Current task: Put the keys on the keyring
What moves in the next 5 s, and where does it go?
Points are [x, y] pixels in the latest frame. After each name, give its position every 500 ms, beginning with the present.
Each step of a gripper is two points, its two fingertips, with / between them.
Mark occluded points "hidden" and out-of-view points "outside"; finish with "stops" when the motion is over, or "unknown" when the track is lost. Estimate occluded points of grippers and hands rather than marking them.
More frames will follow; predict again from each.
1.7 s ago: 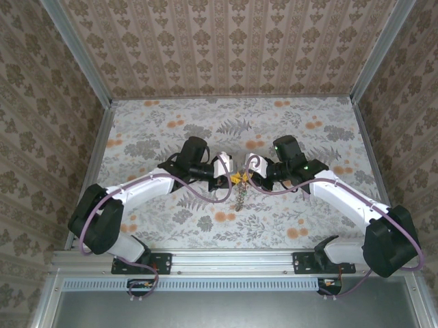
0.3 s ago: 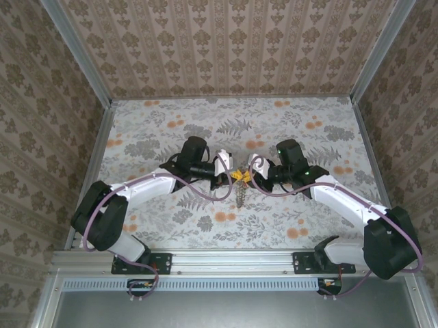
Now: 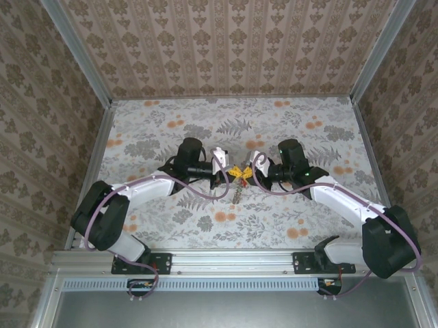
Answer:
robot's right gripper: [242, 177]/[243, 175] [242, 177]/[243, 173] [246, 178]/[247, 174] [242, 174]/[243, 173] [242, 176]/[242, 174] [244, 179]/[245, 175] [244, 179]/[245, 176] [244, 180]/[245, 178] [252, 181]/[253, 176] [243, 176]/[244, 172] [243, 175]/[243, 174]

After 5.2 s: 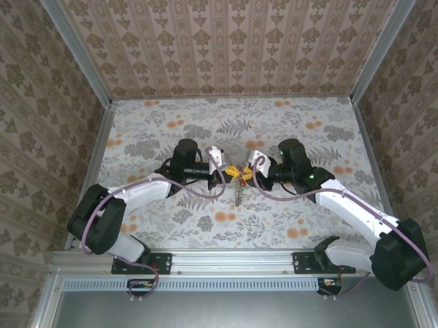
metal disc keyring: [240, 185] [239, 195] [239, 206] [240, 211] [243, 212] [244, 212] [244, 212] [244, 212] [241, 210] [241, 190] [240, 175]
red-tagged key: [244, 182] hidden hidden hidden [251, 207] [251, 207] [251, 207] [251, 207] [250, 206] [260, 203] [246, 200]
green-tagged key: hidden hidden [248, 215] [248, 216] [247, 218] [247, 219] [247, 219] [248, 219] [244, 218] [244, 212] [244, 200]
robot's left gripper: [239, 174]/[239, 174] [230, 180]/[230, 180] [249, 201]/[249, 201] [258, 212]/[258, 213] [244, 196]/[244, 200] [222, 200]/[225, 205] [223, 208]/[226, 211] [227, 206]/[229, 209] [225, 202]/[227, 205] [202, 176]/[212, 178] [213, 173]/[222, 173]
robot's right gripper: [243, 177]/[245, 171] [256, 168]/[264, 165] [262, 174]/[271, 175] [262, 183]/[271, 184] [259, 195]/[268, 196] [257, 202]/[264, 202] [256, 202]/[262, 203] [254, 203]/[260, 204] [254, 201]/[255, 201] [257, 184]/[257, 184] [256, 170]/[256, 170]

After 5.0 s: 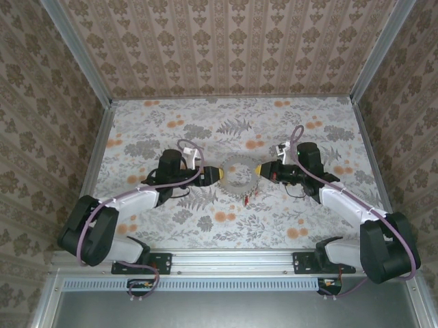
metal disc keyring: [240, 175] [237, 170] [237, 165] [234, 155] [233, 151] stops
red-tagged key: [246, 200] [246, 195] [246, 192] [244, 182] [242, 180] stops
green-tagged key: [244, 200] [240, 197] [243, 193] [239, 184] stops
robot's left gripper: [213, 173]/[222, 173] [219, 167]/[224, 167] [222, 158]/[222, 158] [217, 149]/[217, 149] [219, 139]/[219, 139] stops
robot's right gripper: [256, 170]/[256, 171] [255, 166]/[255, 166] [255, 162]/[256, 163] [263, 156]/[268, 156] [261, 173]/[265, 169] [245, 181]/[246, 179] [244, 180]/[247, 175] [246, 179]/[250, 174] [246, 179]/[250, 174] [244, 179]/[247, 174] [246, 176]/[248, 173]

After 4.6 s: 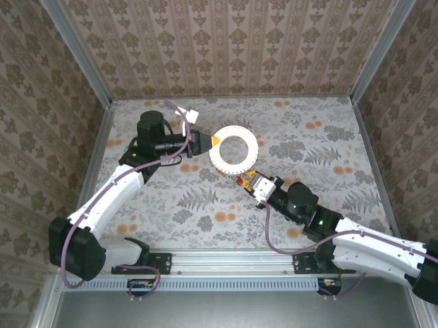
metal disc keyring: [233, 150] [234, 150] [234, 150] [233, 151] [231, 152] [232, 153] [234, 157] [245, 173] [250, 194] [242, 201] [237, 198]
red-tagged key: [240, 181] [240, 181] [240, 181] [241, 180] [242, 179] [243, 180] [246, 177] hidden [247, 200] [241, 202] [236, 202]
green-tagged key: [236, 182] [236, 182] [236, 182] [238, 181] [239, 181] [242, 180] [244, 178] hidden [250, 204] [242, 206] [235, 205]
robot's left gripper: [218, 139]/[219, 140] [218, 140]/[219, 140] [218, 139]/[219, 139] [218, 139]/[218, 139] [214, 146]/[214, 146] [216, 149]/[217, 149] [216, 154]/[219, 151] [210, 173]/[217, 169] [209, 167]/[215, 168] [221, 178]/[223, 184] [232, 183]/[232, 192]
robot's right gripper: [244, 178]/[247, 174] [247, 175]/[249, 172] [247, 173]/[249, 170] [247, 170]/[247, 170] [250, 170]/[251, 170] [248, 169]/[249, 169] [250, 166]/[251, 166] [249, 171]/[250, 171] [246, 183]/[246, 182] [241, 192]/[241, 191] [240, 191]/[240, 191]

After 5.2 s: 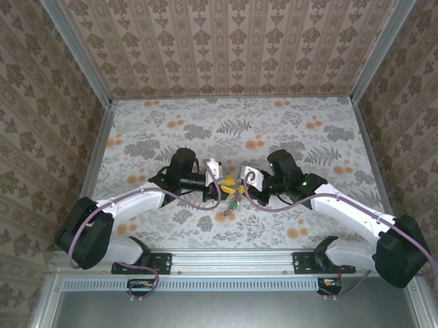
robot's right gripper: [240, 190]/[240, 190] [239, 190]/[240, 189] [240, 190]/[240, 189] [240, 190]/[241, 187] [241, 191]/[242, 188] [241, 188]/[242, 186] [241, 187]/[241, 186] [241, 186]/[242, 186] [241, 186]/[241, 185] [241, 186]/[242, 185] [269, 165]/[279, 162]

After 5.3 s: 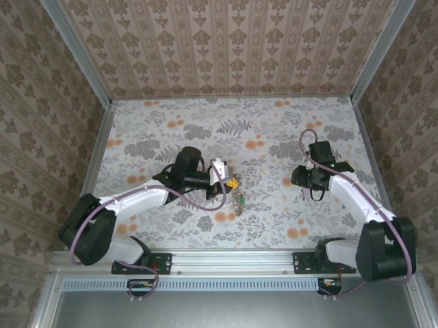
robot's right gripper: [295, 179]/[304, 181] [306, 184]/[313, 186] [305, 184]/[312, 186] [303, 186]/[308, 188] [297, 183]/[303, 184] [306, 159]/[330, 169] [300, 186]/[311, 190] [297, 188]/[305, 190] stops

